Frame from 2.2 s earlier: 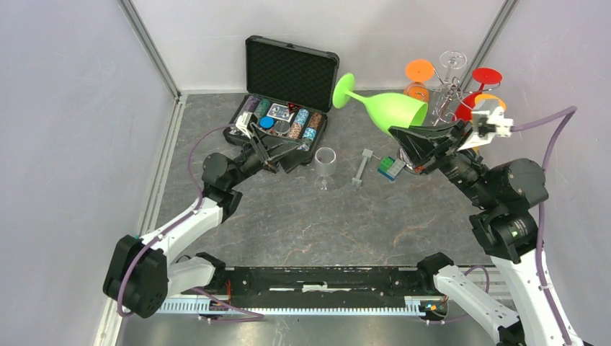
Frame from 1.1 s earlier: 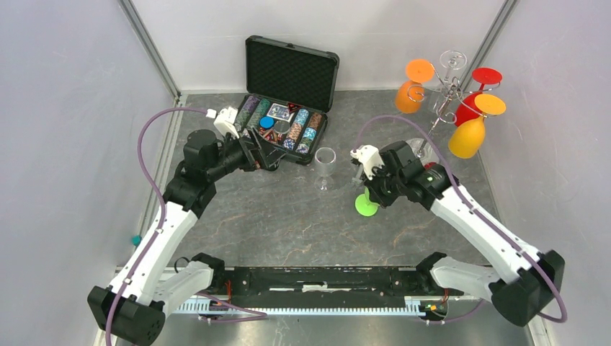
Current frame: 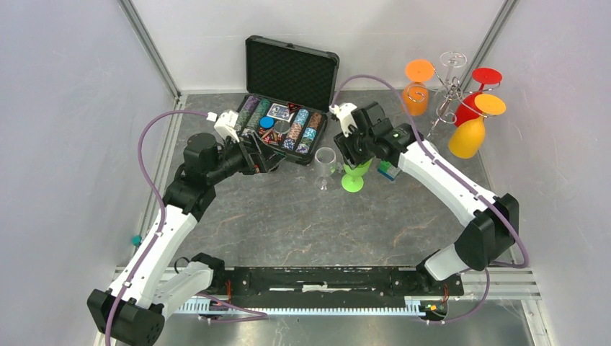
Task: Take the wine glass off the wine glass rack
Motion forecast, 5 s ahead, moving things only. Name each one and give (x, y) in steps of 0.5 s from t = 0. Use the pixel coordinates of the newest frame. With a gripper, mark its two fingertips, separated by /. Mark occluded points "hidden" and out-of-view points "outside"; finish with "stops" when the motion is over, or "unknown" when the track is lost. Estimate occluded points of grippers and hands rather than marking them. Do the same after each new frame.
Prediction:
robot's right gripper: (346, 161)/(357, 153) (370, 106)/(394, 95) (400, 79)/(426, 66) (401, 80)/(420, 65) (402, 76)/(414, 65) (408, 74)/(418, 65) (415, 72)/(416, 71) (423, 63)/(423, 63) (420, 60)/(420, 60) (424, 58)/(424, 58) (431, 65)/(431, 65)

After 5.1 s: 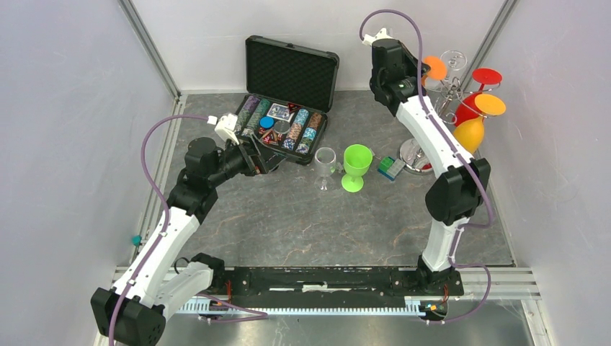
orange wine glass: (420, 83) (406, 91) (393, 89) (352, 103) (314, 124) (304, 140) (296, 140) (284, 140) (275, 160) (282, 173) (287, 177)
robot's left gripper: (269, 155)/(286, 154) (269, 156)/(286, 154) (269, 156)/(286, 154) (269, 155)/(286, 154) (274, 143)/(284, 145) (279, 147)/(287, 145) (283, 146)/(284, 146) (278, 146)/(278, 146) (267, 159)/(267, 159) (287, 175)/(287, 175) (295, 178)/(295, 178)
robot's right gripper: (429, 66)/(429, 66) (418, 73)/(418, 73) (406, 72)/(406, 72) (370, 73)/(370, 73) (345, 110)/(345, 110) (335, 122)/(335, 122) (331, 124)/(331, 124) (320, 132)/(331, 125) (335, 130)/(356, 119) (376, 128)/(403, 120) (397, 131)/(427, 125)

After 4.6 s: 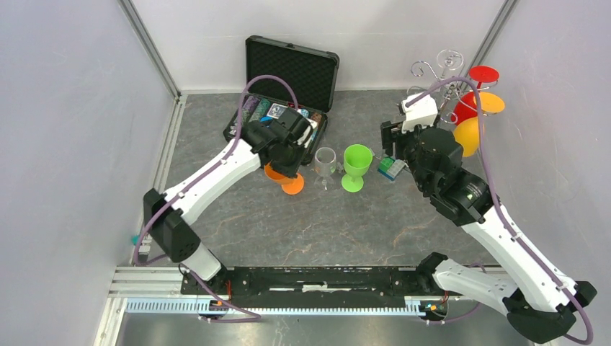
robot's left gripper: (292, 175)/(292, 175) (295, 177)/(296, 178) (287, 162)/(304, 170) (265, 158)/(289, 174) (271, 166)/(293, 184) stops
robot's right gripper: (385, 129)/(413, 122) (398, 132)/(428, 126) (399, 130)/(430, 123) (435, 107)/(473, 103) (474, 109)/(496, 104) (471, 104)/(483, 99) (482, 104)/(491, 100) (483, 104)/(491, 100) (491, 104)/(492, 103) stops

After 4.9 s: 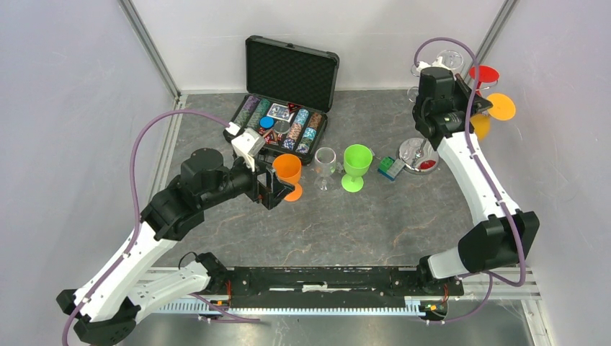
yellow wine glass: (483, 123) (467, 122) (461, 114) (483, 111) (498, 119) (502, 143) (435, 151) (376, 153) (358, 155) (354, 157) (350, 157)
robot's left gripper: (272, 168)/(294, 186) (272, 168)/(293, 186) (272, 168)/(293, 185) (273, 168)/(294, 185) (274, 167)/(295, 185) (273, 164)/(296, 179) (277, 162)/(300, 173) (311, 168)/(321, 177) (324, 165)/(331, 166) (322, 160)/(330, 163) (346, 169)/(351, 170)
robot's right gripper: (491, 104)/(491, 104) (477, 103)/(477, 103) (471, 93)/(471, 93) (492, 84)/(492, 84) (508, 101)/(508, 101) (521, 129)/(521, 129) (473, 144)/(473, 144) (405, 149)/(405, 149) (393, 148)/(393, 148) (392, 151)/(392, 151) (388, 155)/(388, 155)

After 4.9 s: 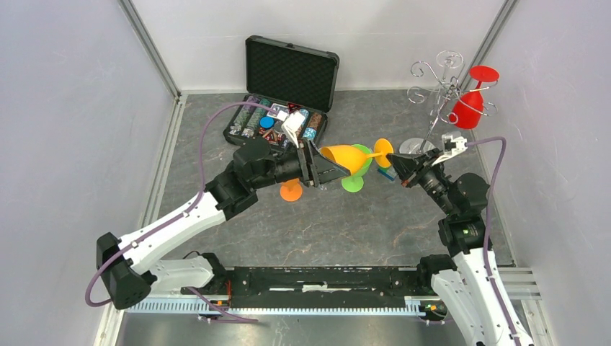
yellow wine glass: (351, 158) (346, 157) (327, 150) (220, 141) (244, 172) (251, 181) stops
robot's left gripper: (343, 169)/(349, 171) (349, 166)/(349, 166) (324, 158)/(324, 158) (235, 146)/(235, 146) (252, 174)/(252, 174) (255, 178)/(261, 179) (245, 169)/(265, 171) (237, 152)/(264, 155) (246, 152)/(271, 159) (251, 155)/(276, 162) (249, 160)/(273, 167)
robot's right gripper: (388, 154)/(388, 154) (387, 156)/(387, 156) (380, 161)/(398, 153) (381, 164)/(402, 156) (383, 167)/(405, 159) (383, 168)/(406, 159) (384, 168)/(407, 160) (402, 117)/(432, 101) (448, 50)/(484, 47) (494, 73)/(523, 75) (511, 72)/(526, 82)

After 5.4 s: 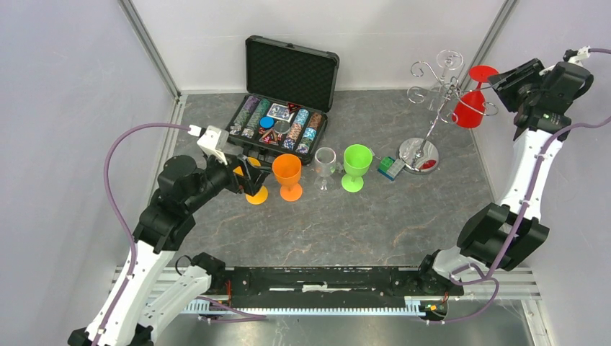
red wine glass: (474, 98) (474, 98) (474, 98) (474, 98) (474, 97) (474, 96) (475, 96) (477, 96) (481, 92) (487, 88) (490, 90)
robot's right gripper: (491, 78)/(498, 88) (490, 71)/(495, 78) (485, 77)/(490, 87) (491, 76)/(493, 84) (493, 70)/(495, 79) (489, 72)/(493, 82) (490, 73)/(492, 80) (491, 72)/(491, 76) (489, 76)/(489, 76) (499, 71)/(499, 71) (502, 74)/(502, 74)

